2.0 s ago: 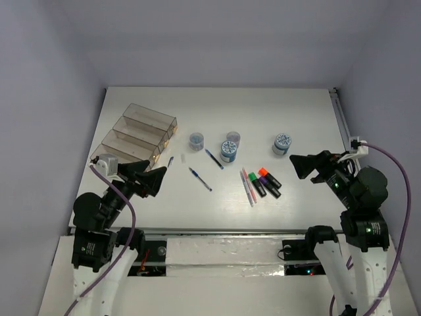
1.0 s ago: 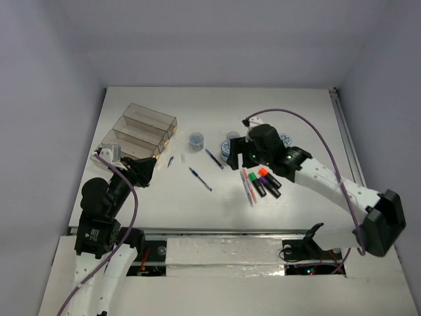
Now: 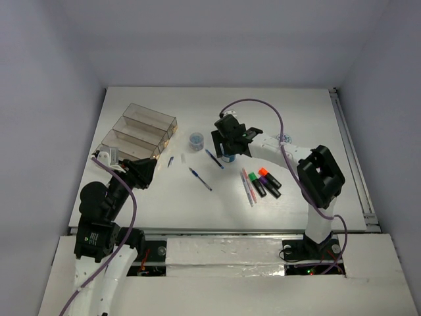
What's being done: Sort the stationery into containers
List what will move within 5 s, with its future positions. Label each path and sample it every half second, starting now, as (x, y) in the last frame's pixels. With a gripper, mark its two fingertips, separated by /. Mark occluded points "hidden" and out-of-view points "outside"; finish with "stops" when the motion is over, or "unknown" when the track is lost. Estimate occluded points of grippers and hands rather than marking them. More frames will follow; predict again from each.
blue jar with patterned lid: (228, 151) (228, 150) (227, 142) (181, 118) (136, 134) (140, 139) hidden (142, 151) hidden (142, 151) (142, 151)
left gripper: (154, 158)/(157, 160) (154, 158)/(157, 160) (154, 158)/(157, 160) (149, 154)/(153, 156) (136, 142)/(140, 144) (137, 142)/(141, 144) (136, 142)/(140, 144) (136, 142)/(140, 144) (169, 134)/(174, 136) (240, 130)/(245, 133) (277, 129)/(287, 133)
right gripper: (218, 157)/(237, 153) (219, 155)/(237, 151) (218, 148)/(236, 145) (179, 124)/(193, 122) (134, 139)/(150, 140) (139, 148)/(152, 144) (141, 155)/(153, 149) (141, 156)/(154, 153) (203, 134)/(210, 138) (279, 121)/(286, 123) (293, 124)/(306, 130)

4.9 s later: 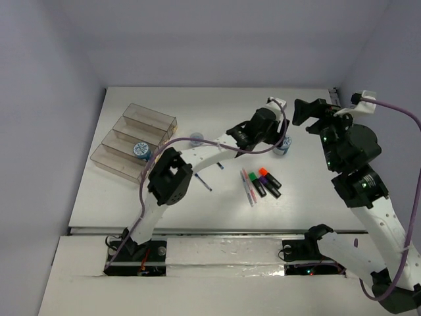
left gripper: (276, 128)/(285, 132) (278, 134)/(293, 140) (275, 137)/(294, 144) (274, 139)/(293, 146) (274, 141)/(291, 147) (270, 134)/(286, 140) (233, 113)/(249, 118) (145, 131)/(163, 129) (112, 139)/(129, 134) (116, 142)/(131, 135) (117, 144)/(133, 136)
right gripper: (293, 124)/(307, 130) (289, 124)/(303, 130) (284, 127)/(298, 132) (282, 127)/(296, 132) (282, 128)/(297, 133) (287, 129)/(298, 135) (296, 130)/(300, 135) (274, 128)/(279, 130) (264, 132)/(268, 131) (262, 134)/(267, 134) (262, 135)/(266, 134)

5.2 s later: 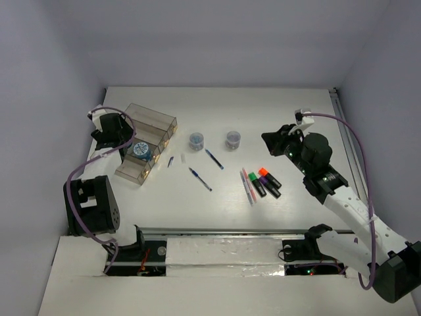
left gripper: (116, 144)/(134, 136) (125, 128)/(141, 124) (159, 129)/(177, 130) (186, 141)/(212, 145) (186, 140)/(209, 145) (183, 131)/(199, 134) (168, 108)/(184, 110) (150, 92)/(166, 92) (129, 103)/(144, 99) (132, 113)/(147, 109) (137, 108)/(155, 104)
right gripper: (261, 135)/(266, 134) (254, 138)/(259, 138) (244, 140)/(251, 140) (246, 137)/(261, 138) stops

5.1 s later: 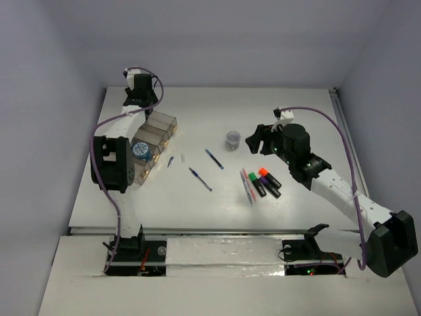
clear tub of purple clips: (233, 140) (233, 140) (233, 140) hidden hidden hidden hidden hidden hidden hidden (160, 124)
left gripper: (137, 107)/(157, 102) (212, 107)/(228, 109) (221, 131)/(248, 137) (223, 137)/(245, 145) (219, 131)/(235, 137) (193, 118)/(209, 121) (152, 115)/(167, 112) (151, 122)/(168, 118) (156, 123)/(174, 120) (176, 132)/(192, 133) (225, 173)/(235, 176)
right gripper: (245, 140)/(260, 140) (274, 146)/(280, 151) (272, 148)/(284, 155) (271, 149)/(282, 154) (269, 149)/(280, 154) (267, 150)/(278, 155) (266, 151)/(277, 155) (265, 151)/(276, 156) (267, 152)/(275, 156) (270, 152)/(274, 156) (267, 153)/(271, 155)

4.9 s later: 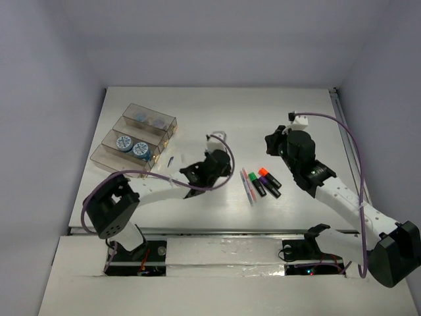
slim light blue highlighter: (247, 188) (247, 188) (247, 188) (247, 188) hidden hidden (173, 123) (144, 130) (147, 134) (151, 135) (151, 135)
left gripper: (216, 166)/(227, 169) (238, 183)/(246, 185) (243, 187)/(250, 187) (244, 188)/(249, 187) (244, 187)/(247, 186) (222, 167)/(226, 166) (172, 130)/(176, 128) (143, 132)/(146, 130) (145, 135)/(148, 132) (146, 134)/(151, 129) (224, 165)/(231, 164)
right gripper: (266, 152)/(270, 154) (268, 156)/(272, 158) (269, 159)/(273, 161) (269, 161)/(273, 163) (270, 160)/(274, 162) (269, 161)/(273, 163) (267, 163)/(271, 164) (266, 163)/(270, 165) (267, 163)/(271, 165) (268, 163)/(272, 165) (276, 163)/(280, 165)

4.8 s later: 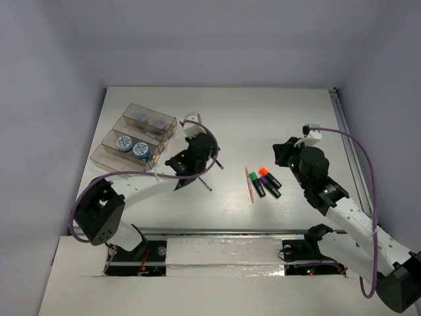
slim pink highlighter: (249, 184) (249, 184) (249, 184) hidden hidden hidden (146, 124) (145, 130) (147, 134) hidden hidden
left gripper: (207, 151)/(214, 149) (245, 183)/(252, 183) (246, 186)/(254, 185) (247, 186)/(253, 185) (245, 182)/(249, 182) (193, 134)/(197, 133) (147, 126)/(150, 124) (145, 133)/(148, 129) (145, 136)/(151, 130) (151, 132)/(156, 128) (177, 135)/(182, 135)
right gripper: (275, 163)/(279, 165) (277, 163)/(281, 165) (277, 163)/(281, 165) (276, 164)/(280, 166) (276, 164)/(280, 166) (274, 165)/(278, 166) (274, 165)/(278, 167) (273, 165)/(277, 167) (273, 165)/(277, 167) (269, 166)/(273, 168) (260, 179)/(272, 182)

